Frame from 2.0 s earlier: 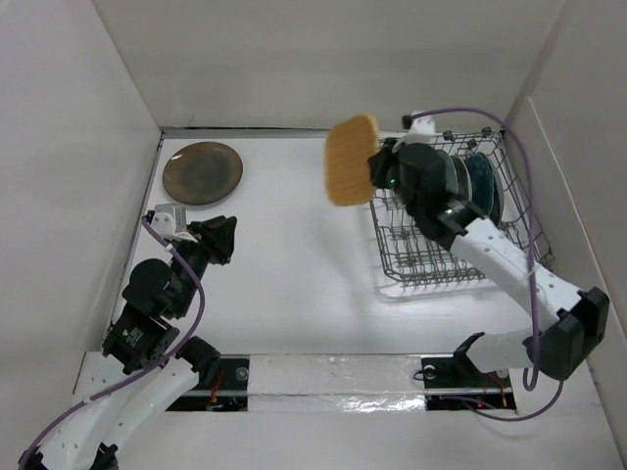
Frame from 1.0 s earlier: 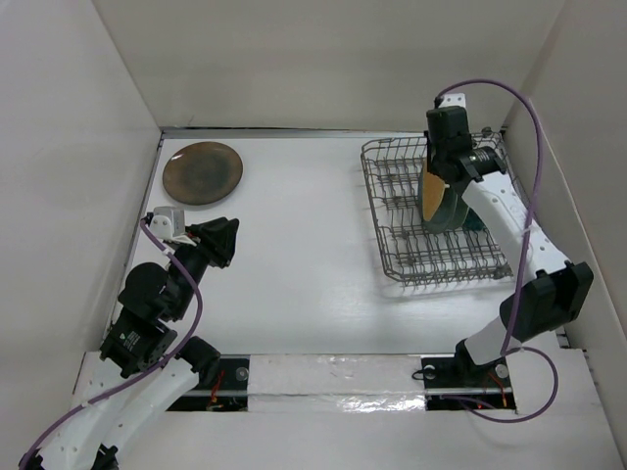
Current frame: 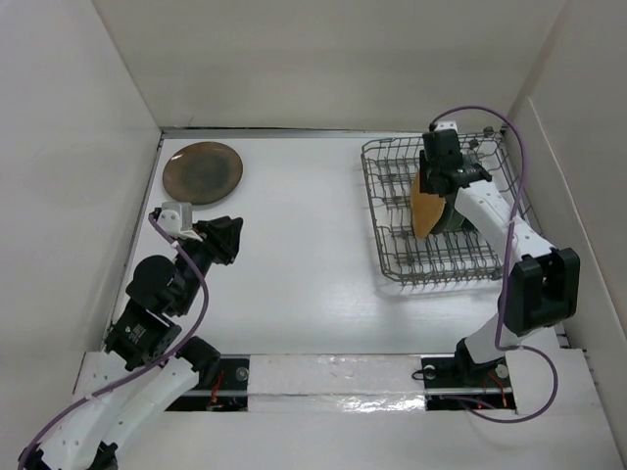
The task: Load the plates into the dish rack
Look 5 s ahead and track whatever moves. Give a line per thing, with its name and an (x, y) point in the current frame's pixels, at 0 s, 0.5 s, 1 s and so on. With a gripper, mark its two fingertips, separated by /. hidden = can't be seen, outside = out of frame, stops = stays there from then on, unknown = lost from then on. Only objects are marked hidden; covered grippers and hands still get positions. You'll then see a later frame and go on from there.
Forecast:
orange woven square plate: (427, 199) (428, 196) (427, 194) (432, 190) (431, 190) (430, 190) (429, 190) (423, 192) (405, 198) (388, 203) (384, 205)
dark brown round plate: (203, 173) (203, 173) (203, 173) (203, 173) (203, 173) (203, 173) (205, 174) (213, 180) (227, 200) (240, 221) (246, 221)
robot's left gripper: (229, 216)/(240, 217) (238, 215)/(249, 215) (246, 200)/(252, 198) (211, 202)/(222, 189) (184, 224)/(193, 202) (191, 215)/(196, 197) (198, 203)/(199, 198) (198, 201)/(199, 198) (204, 223)/(205, 220) (213, 239)/(214, 235) (219, 241)/(220, 238)
robot's right gripper: (430, 183)/(444, 183) (432, 171)/(454, 174) (409, 168)/(409, 168) (358, 202)/(358, 202) (353, 207)/(354, 207) (350, 210)/(350, 209) (348, 211)/(349, 211) (340, 214)/(346, 212) (286, 231)/(308, 223) (272, 225)/(294, 227) (268, 227)/(290, 229)

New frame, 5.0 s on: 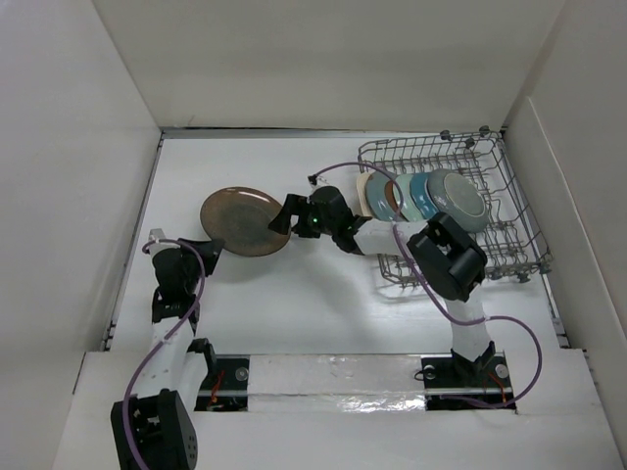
dark brown round plate: (246, 221) (247, 229) (247, 229) (259, 222) (273, 213) (287, 205) (306, 203) (325, 199) (367, 181) (478, 151) (524, 151)
robot's left gripper: (219, 242)/(220, 239) (219, 250)/(220, 247) (217, 249)/(218, 246) (223, 242)/(224, 239) (228, 210)/(230, 207) (240, 206)/(240, 205) (237, 202)/(237, 201) (237, 206)/(238, 205) (237, 204)/(246, 199) (250, 211)/(255, 209) (253, 213)/(256, 212)
robot's right gripper: (269, 227)/(290, 230) (296, 196)/(300, 194) (377, 196)/(377, 196) (366, 212)/(377, 210) (320, 224)/(344, 221) (309, 213)/(325, 214) (312, 207)/(314, 206) (314, 209)/(315, 208) (391, 176)/(393, 176) (514, 141)/(517, 143) (544, 147)/(548, 147)

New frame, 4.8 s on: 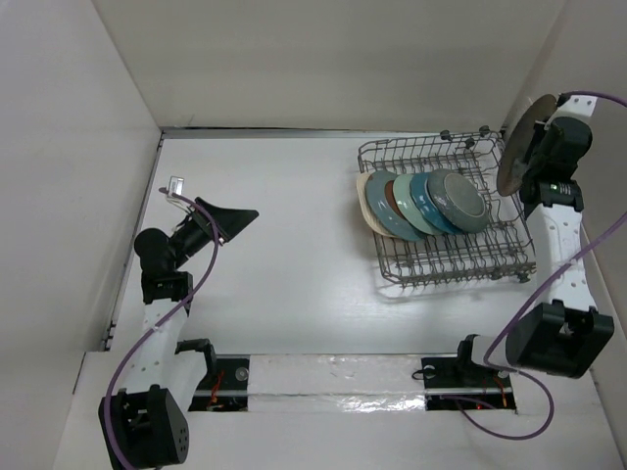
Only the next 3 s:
dark brown round plate: (526, 145) (522, 157) (518, 170) (513, 181) stops
robot's right gripper: (543, 141)/(547, 141) (542, 141)/(546, 141) (533, 160)/(537, 160) (533, 172)/(536, 172) (526, 174)/(557, 180) (541, 138)/(577, 151) (441, 133)/(465, 136)

